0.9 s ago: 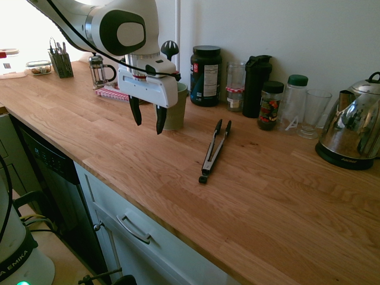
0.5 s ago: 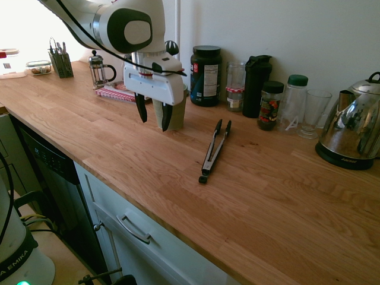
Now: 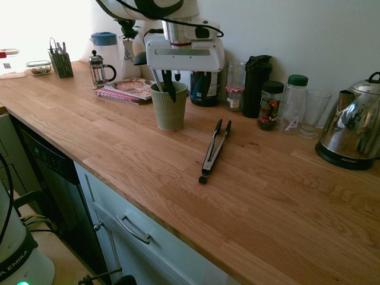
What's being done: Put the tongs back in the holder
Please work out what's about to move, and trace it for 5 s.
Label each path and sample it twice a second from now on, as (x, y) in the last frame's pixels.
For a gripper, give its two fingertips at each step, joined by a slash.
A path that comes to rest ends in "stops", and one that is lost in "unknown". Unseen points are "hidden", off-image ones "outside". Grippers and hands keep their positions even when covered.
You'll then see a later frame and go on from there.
metal tongs with black tips: (216, 150) (216, 150) (216, 150) (216, 150) (216, 150) (216, 150) (216, 150) (217, 150) (218, 136) (215, 93) (199, 41)
gripper: (200, 102)/(174, 100) (218, 114)/(193, 113) (226, 121)/(202, 119) (224, 127)/(200, 125) (221, 133)/(197, 130) (222, 135)/(200, 132) (223, 138)/(211, 136) (220, 138)/(216, 138) (223, 134)/(223, 134) (218, 78)/(218, 78) (193, 24)/(193, 24)

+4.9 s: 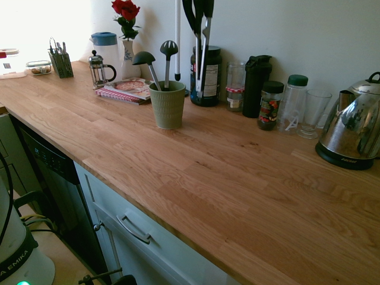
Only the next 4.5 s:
metal tongs with black tips: (202, 43) (182, 27) (180, 45) (182, 50) (180, 51) (178, 52) (177, 62) (176, 74) (176, 77) (180, 78)
gripper: (198, 33)/(198, 33) (176, 9)/(176, 9) (175, 24)/(175, 24) (179, 35)/(179, 35) (178, 33)/(178, 33) (176, 37)/(176, 37) (174, 53)/(174, 53) (174, 65)/(174, 65) (174, 67)/(174, 67) (178, 67)/(171, 66)

